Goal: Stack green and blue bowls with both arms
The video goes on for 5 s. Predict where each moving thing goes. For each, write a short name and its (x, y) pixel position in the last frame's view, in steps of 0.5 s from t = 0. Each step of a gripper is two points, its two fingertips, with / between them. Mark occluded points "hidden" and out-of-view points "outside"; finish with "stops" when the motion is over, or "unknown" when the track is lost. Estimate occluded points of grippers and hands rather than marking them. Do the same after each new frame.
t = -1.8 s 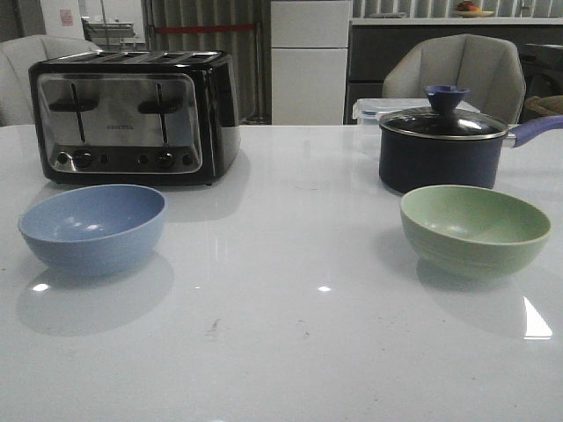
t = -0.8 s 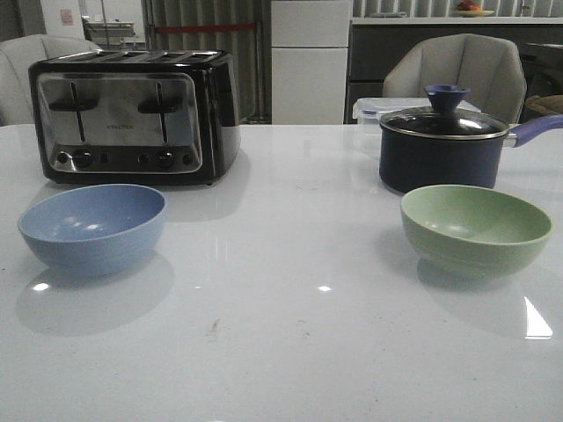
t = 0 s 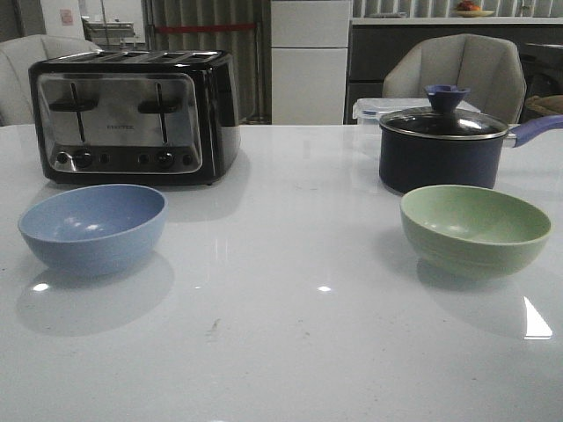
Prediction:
green bowl: (476, 231) (476, 231) (476, 231) (476, 231) (476, 231) (474, 226) (422, 190) (346, 214) (291, 268) stops
robot's right gripper: outside outside outside outside (539, 204)/outside (521, 231)/(548, 234) (489, 189)/(508, 189) (345, 209)/(362, 206) (324, 248)/(356, 243) (296, 137)/(335, 131) (416, 53)/(460, 46)

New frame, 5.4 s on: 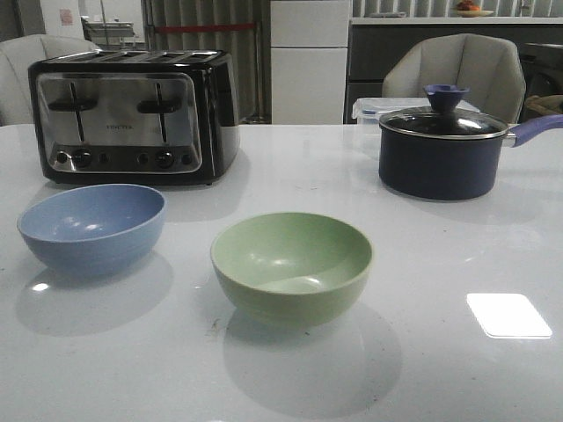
blue bowl: (92, 229) (92, 229) (99, 230) (118, 168) (199, 137) (294, 191) (294, 242) stops
robot's left gripper: outside (6, 204)/(62, 213) (44, 226)/(67, 230) (49, 182)/(60, 184) (141, 114)/(151, 113) (254, 187)/(264, 189) (243, 210)/(267, 218) (198, 91)/(233, 97) outside outside outside

